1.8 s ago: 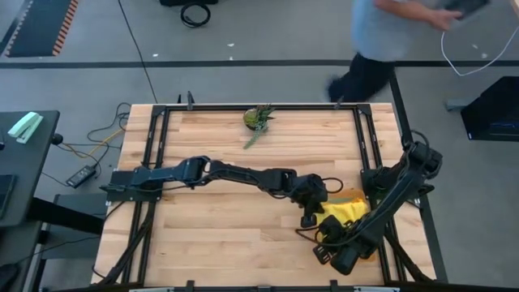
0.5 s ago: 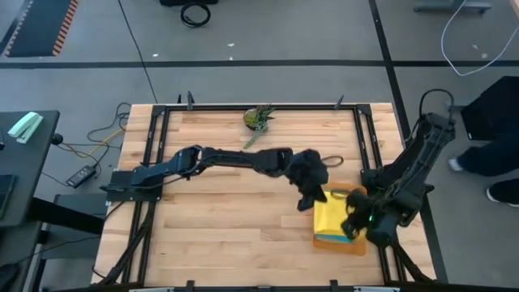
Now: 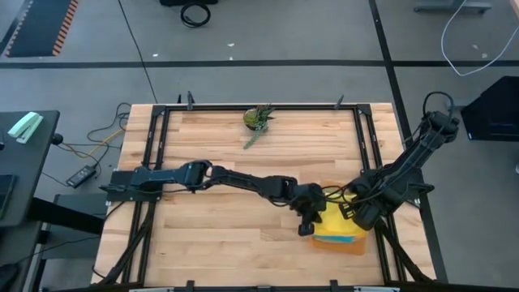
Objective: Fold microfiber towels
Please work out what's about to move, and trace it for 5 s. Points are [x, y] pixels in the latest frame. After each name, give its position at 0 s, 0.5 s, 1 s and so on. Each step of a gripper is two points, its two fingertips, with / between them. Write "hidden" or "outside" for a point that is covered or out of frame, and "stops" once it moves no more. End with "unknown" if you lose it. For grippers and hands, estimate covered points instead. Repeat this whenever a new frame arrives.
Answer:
robot's left gripper: [320, 222]/[320, 223] [328, 204]/[328, 204] [324, 197]/[324, 198] [321, 183]/[321, 184] [298, 153]/[298, 153] [277, 137]/[277, 138] [250, 141]/[250, 142] [246, 142]/[246, 142] [239, 139]/[240, 140] stops
robot's right gripper: [356, 207]/[356, 207] [353, 217]/[353, 217] [352, 232]/[352, 232] [335, 227]/[335, 227] [331, 235]/[331, 235] [321, 225]/[321, 225] [296, 214]/[296, 214] [305, 229]/[305, 229] [314, 237]/[314, 236] [299, 229]/[299, 229] [310, 235]/[310, 235]

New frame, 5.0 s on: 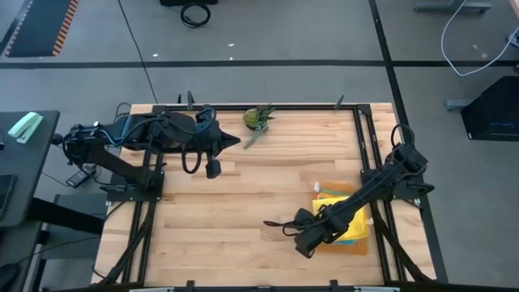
robot's left gripper: [239, 140]/[239, 141] [239, 138]/[239, 139] [228, 135]/[229, 135] [215, 154]/[215, 154] [205, 159]/[205, 159] [206, 168]/[206, 168] [207, 174]/[207, 174] stops
robot's right gripper: [310, 235]/[310, 235] [306, 238]/[306, 238] [277, 168]/[277, 168] [290, 156]/[290, 156] [304, 157]/[304, 157] [308, 163]/[308, 163] [310, 168]/[310, 168] [319, 167]/[319, 167] stops

